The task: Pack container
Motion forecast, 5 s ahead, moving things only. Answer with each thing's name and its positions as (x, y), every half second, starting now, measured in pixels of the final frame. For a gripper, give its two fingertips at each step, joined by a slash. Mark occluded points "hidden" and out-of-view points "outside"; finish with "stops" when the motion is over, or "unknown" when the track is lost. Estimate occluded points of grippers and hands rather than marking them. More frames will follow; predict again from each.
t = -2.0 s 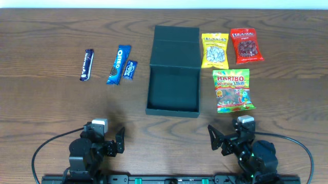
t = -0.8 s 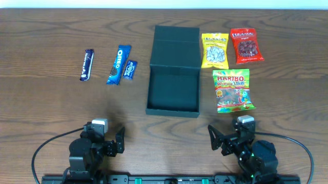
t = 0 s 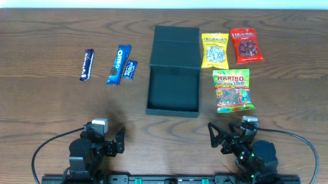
green Haribo candy bag: (233, 90) (233, 90) (233, 90) (233, 90) (232, 90) (231, 87) (231, 87) (234, 86) (231, 75) (211, 72) (191, 83)
right gripper: (209, 123)/(231, 123) (207, 123)/(227, 122) (213, 111)/(236, 110) (219, 99)/(245, 99) (221, 94)/(246, 94) (221, 92)/(240, 92) (221, 91)/(234, 91) (225, 91)/(234, 92) (222, 85)/(230, 86) (202, 83)/(209, 85) (180, 91)/(187, 94)

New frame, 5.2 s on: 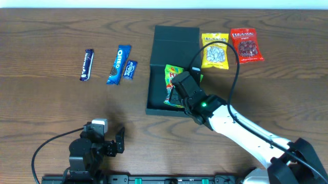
left gripper: (88, 124)/(124, 128) (88, 124)/(124, 128) (88, 124)/(124, 128) (88, 124)/(123, 127) (97, 113)/(125, 118) (97, 94)/(124, 99) (87, 75)/(118, 77) (86, 56)/(118, 57) (93, 56)/(121, 57) (98, 60)/(125, 62) (101, 64)/(127, 65)
right gripper: (172, 95)/(178, 97) (167, 91)/(180, 96) (171, 86)/(199, 89) (177, 90)/(212, 89) (179, 98)/(214, 95) (189, 95)/(224, 93) (204, 86)/(239, 88) (213, 81)/(248, 83) stops

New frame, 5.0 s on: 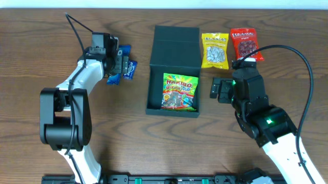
blue Oreo pack: (119, 64) (117, 64) (113, 65) (110, 62) (106, 54) (140, 71) (154, 83) (159, 90) stops
left gripper: (101, 64)/(127, 65) (105, 66)/(122, 67) (107, 66)/(118, 67) (105, 64)/(116, 65) (100, 58)/(112, 59) (134, 73)/(145, 76) (149, 82)/(160, 85) (155, 87)/(167, 89) (150, 83)/(166, 87) (137, 73)/(154, 78) (131, 67)/(149, 70)
right gripper: (213, 81)/(248, 82) (213, 81)/(248, 82) (213, 81)/(248, 82) (217, 79)/(252, 81) (228, 74)/(262, 80) (231, 74)/(265, 80) (231, 74)/(265, 81) (231, 74)/(265, 81) (230, 71)/(264, 77) (231, 57)/(261, 64) (240, 50)/(267, 57)

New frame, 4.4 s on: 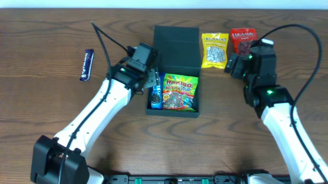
red Hacks candy bag: (247, 45) (247, 45) (247, 45) (247, 46) (248, 46) (249, 45) (246, 43) (228, 38) (211, 37) (198, 57) (185, 76)
left gripper: (138, 75)/(155, 79) (132, 68)/(150, 72) (129, 64)/(147, 67) (128, 64)/(147, 67) (126, 63)/(148, 66) (120, 61)/(147, 65) (110, 63)/(142, 65) (97, 70)/(132, 71) (85, 76)/(123, 77) (83, 77)/(122, 78) (81, 79)/(120, 79)
right gripper: (229, 58)/(260, 65) (239, 51)/(266, 59) (243, 44)/(268, 52) (240, 43)/(263, 49) (240, 47)/(257, 52) (243, 48)/(253, 50) (242, 46)/(250, 48) (228, 41)/(233, 45) (213, 40)/(217, 45) (199, 56)/(203, 61) (185, 72)/(189, 77)

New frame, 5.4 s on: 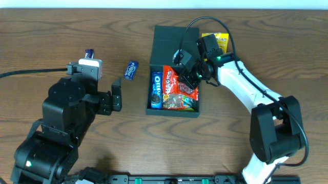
right gripper: (179, 79)/(184, 84) (175, 80)/(189, 88) (173, 72)/(188, 84) (172, 76)/(185, 88) (171, 81)/(182, 91) (174, 74)/(184, 83) (186, 47)/(196, 64) (197, 40)/(211, 53) (207, 46)/(228, 48) (210, 48)/(228, 49) (211, 50)/(225, 50)

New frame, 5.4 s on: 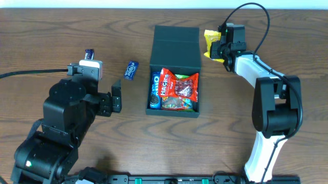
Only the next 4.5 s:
yellow Hacks candy bag: (217, 47) (223, 34) (209, 44) (190, 60) (175, 75) (175, 89) (175, 98) stops
right gripper: (212, 51)/(222, 51) (218, 42)/(226, 43) (207, 50)/(214, 53) (192, 63)/(197, 67) (179, 75)/(184, 80) (177, 87)/(181, 91) (175, 95)/(181, 99) (176, 96)/(184, 102) (176, 92)/(187, 102) (177, 89)/(190, 103)

